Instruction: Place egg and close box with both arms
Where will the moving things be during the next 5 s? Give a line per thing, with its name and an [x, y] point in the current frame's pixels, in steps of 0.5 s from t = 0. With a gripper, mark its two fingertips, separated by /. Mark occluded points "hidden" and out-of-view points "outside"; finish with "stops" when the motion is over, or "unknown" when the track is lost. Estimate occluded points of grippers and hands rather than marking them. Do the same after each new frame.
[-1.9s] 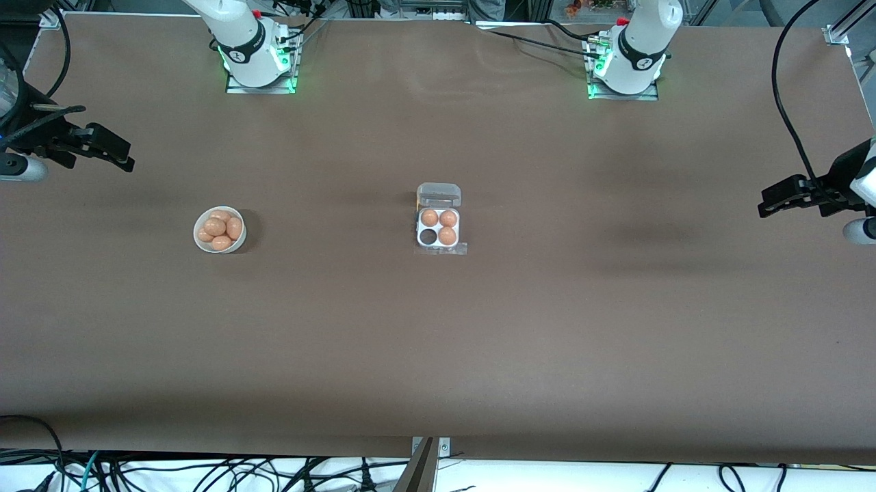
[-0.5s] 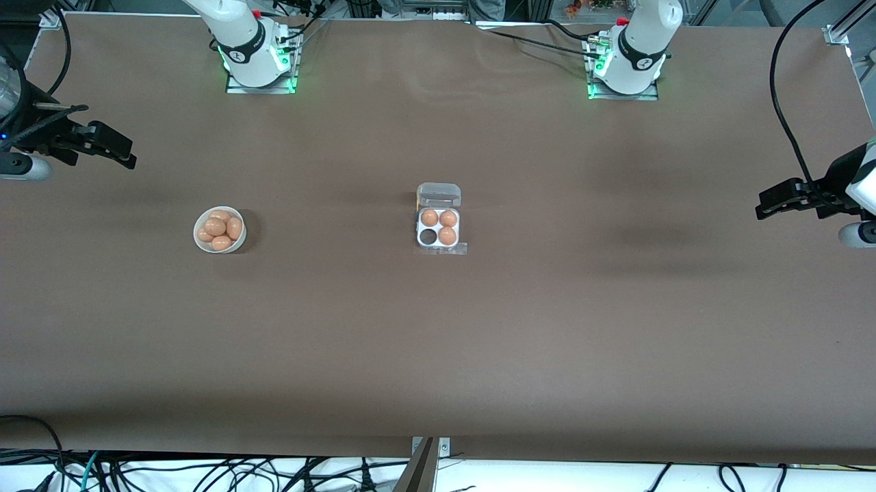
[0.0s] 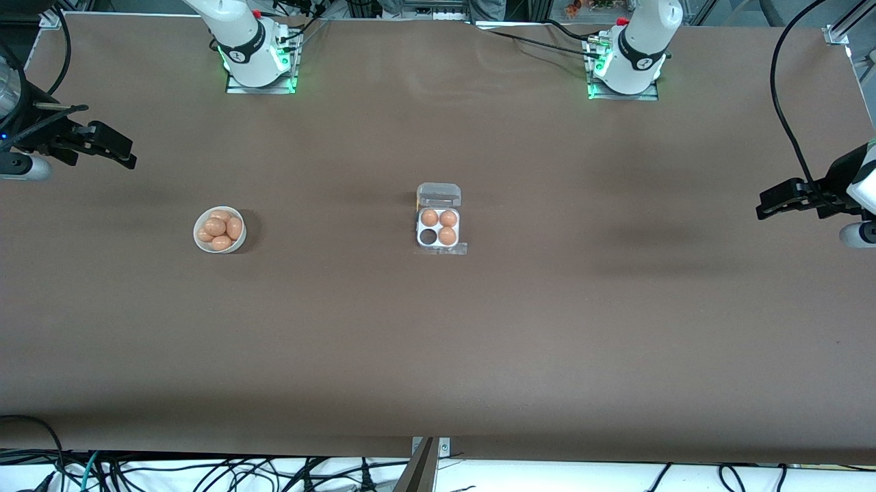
robot's right gripper: [78, 161]/[132, 164] [78, 161]/[132, 164] [78, 161]/[132, 164] [83, 164]/[136, 168] [108, 187]/[158, 191] [149, 230]/[193, 232] [187, 236]/[225, 237] [192, 229]/[229, 231] [200, 230]/[228, 231] stops

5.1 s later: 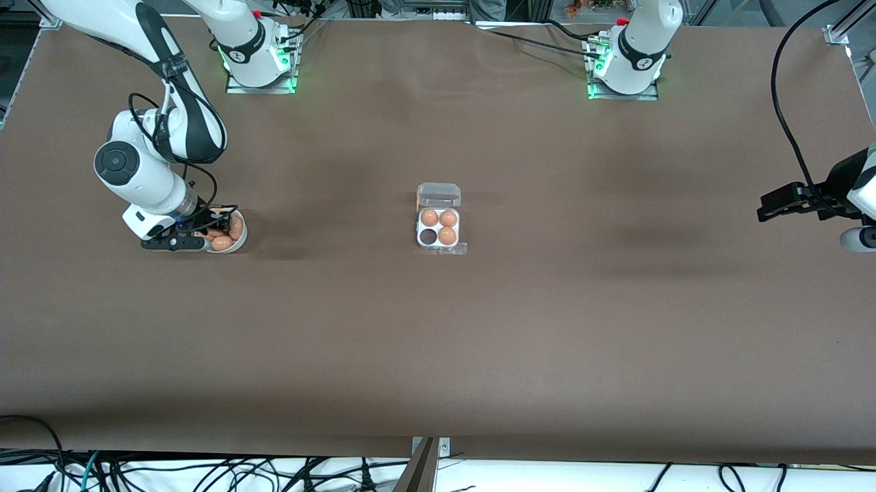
brown egg: [215, 227] [215, 227] [211, 227] [252, 224] [336, 220] [398, 221] [427, 225] [430, 232] stops
robot's left gripper: [761, 216]/[817, 214] [761, 216]/[817, 214] [761, 216]/[816, 214] [761, 216]/[816, 214] [762, 216]/[817, 214] [763, 216]/[818, 214] [763, 216]/[819, 214] [763, 216]/[819, 214] [763, 216]/[819, 214] [763, 216]/[818, 214] [691, 202]/[737, 206]
robot's right gripper: [205, 232]/[224, 232] [203, 232]/[222, 232] [195, 233]/[215, 233] [231, 232]/[252, 230] [319, 227]/[339, 226] [390, 220]/[410, 221] [410, 226]/[428, 227] [415, 234]/[433, 235] [420, 233]/[439, 234] [409, 234]/[445, 235] [357, 262]/[396, 257]

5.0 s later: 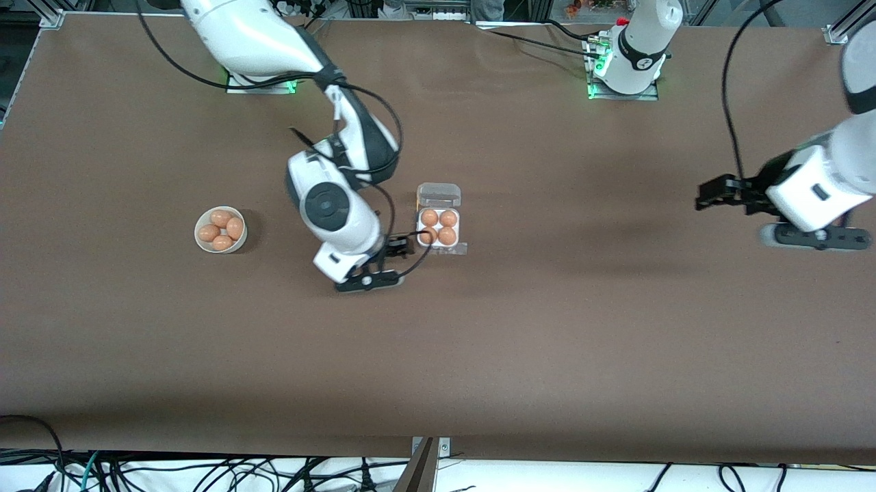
robot's left gripper: [697, 204]/[744, 208] [604, 176]/[621, 178] [525, 157]/[526, 157] [478, 148]/[478, 148] [457, 151]/[457, 151] [446, 161]/[446, 161] [443, 179]/[444, 179] [459, 209]/[461, 209] [508, 245]/[520, 242] [588, 277]/[633, 269] [645, 281]/[697, 272]
robot's right gripper: [362, 261]/[401, 256] [258, 269]/[301, 264] [175, 266]/[222, 264] [107, 212]/[159, 208] [77, 156]/[131, 157] [87, 166]/[139, 168] stops

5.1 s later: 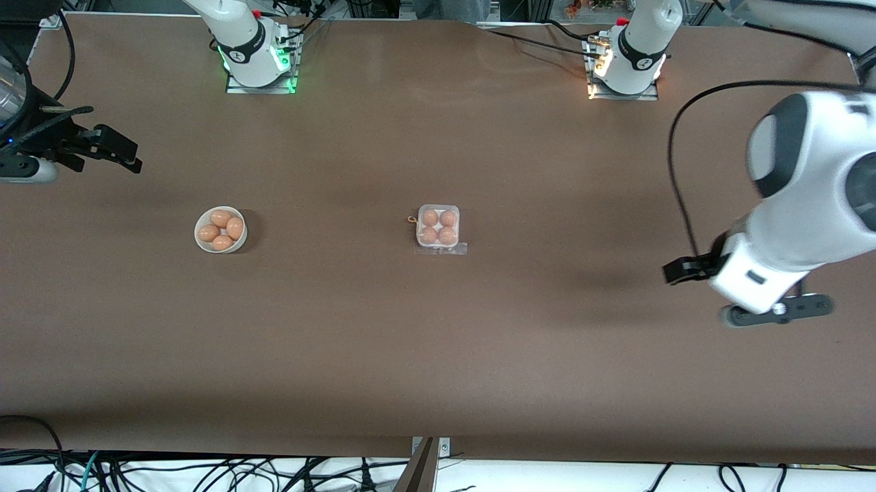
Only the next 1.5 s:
robot's left gripper: [670, 279]/[724, 271] [743, 251]/[798, 246] [739, 224]/[793, 223] [753, 204]/[807, 203]

